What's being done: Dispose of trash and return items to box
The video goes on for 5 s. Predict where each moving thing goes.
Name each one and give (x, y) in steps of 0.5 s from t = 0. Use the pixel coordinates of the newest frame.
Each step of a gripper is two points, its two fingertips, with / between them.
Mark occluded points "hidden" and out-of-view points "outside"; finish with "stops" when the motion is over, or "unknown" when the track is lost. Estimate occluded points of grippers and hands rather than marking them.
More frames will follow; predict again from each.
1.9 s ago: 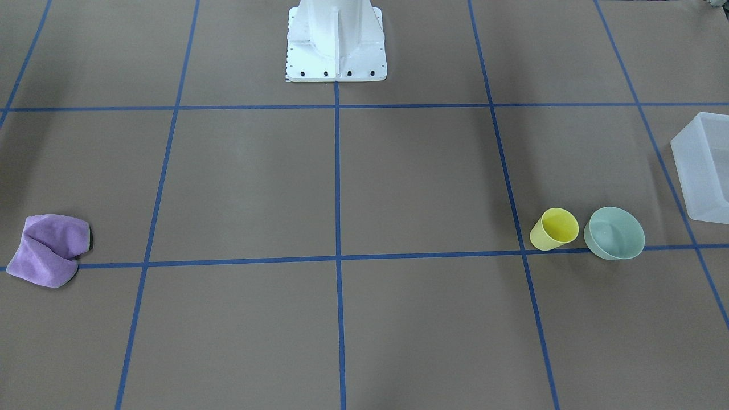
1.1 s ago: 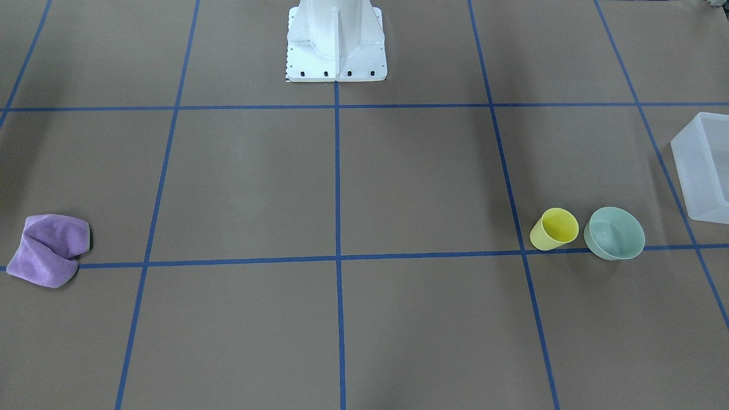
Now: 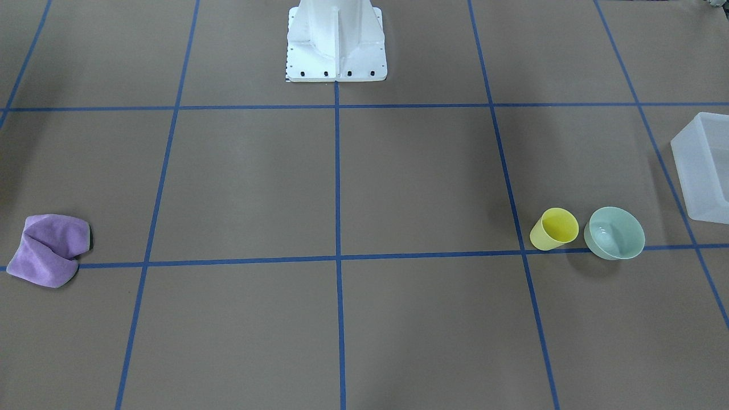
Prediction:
yellow cup: (554, 229) (554, 229) (554, 229) (554, 229) (553, 228) (578, 219) (669, 196) (727, 182) hidden hidden (728, 178)
right gripper: outside outside (559, 215)/(603, 220) (561, 228)/(591, 231) (565, 234)/(579, 237) (571, 230)/(574, 231) outside outside outside outside outside

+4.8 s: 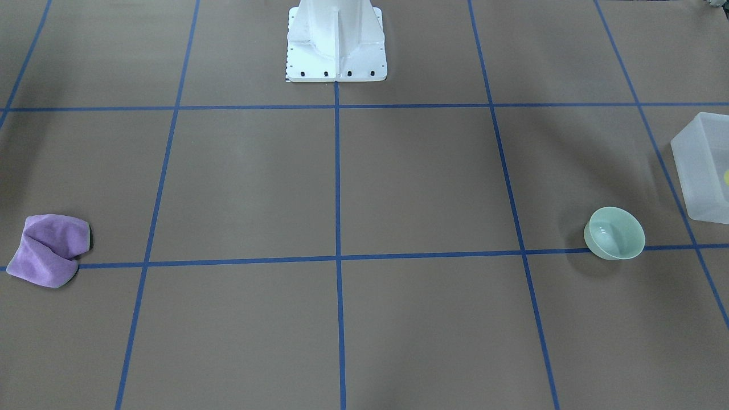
right gripper: outside outside outside outside (654, 224)/(702, 229) (642, 231)/(682, 236) (621, 244)/(646, 248) (618, 240)/(629, 243) outside outside outside

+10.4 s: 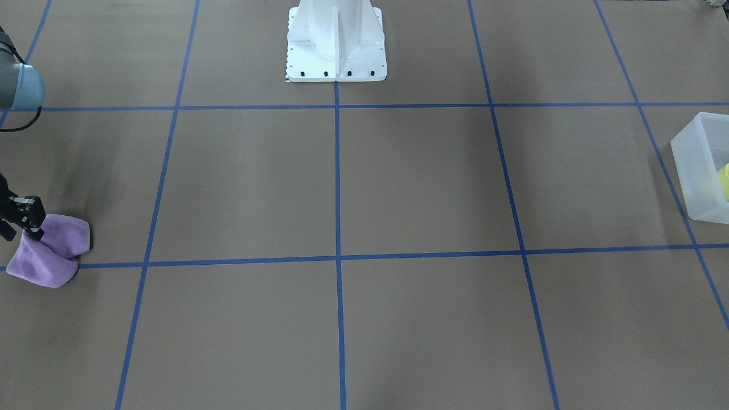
purple cloth: (49, 249) (54, 238) (58, 231) hidden hidden hidden hidden hidden hidden hidden hidden
left gripper: (38, 237)/(10, 238) (29, 225)/(14, 226) (23, 216)/(17, 218) outside outside outside outside outside outside outside outside

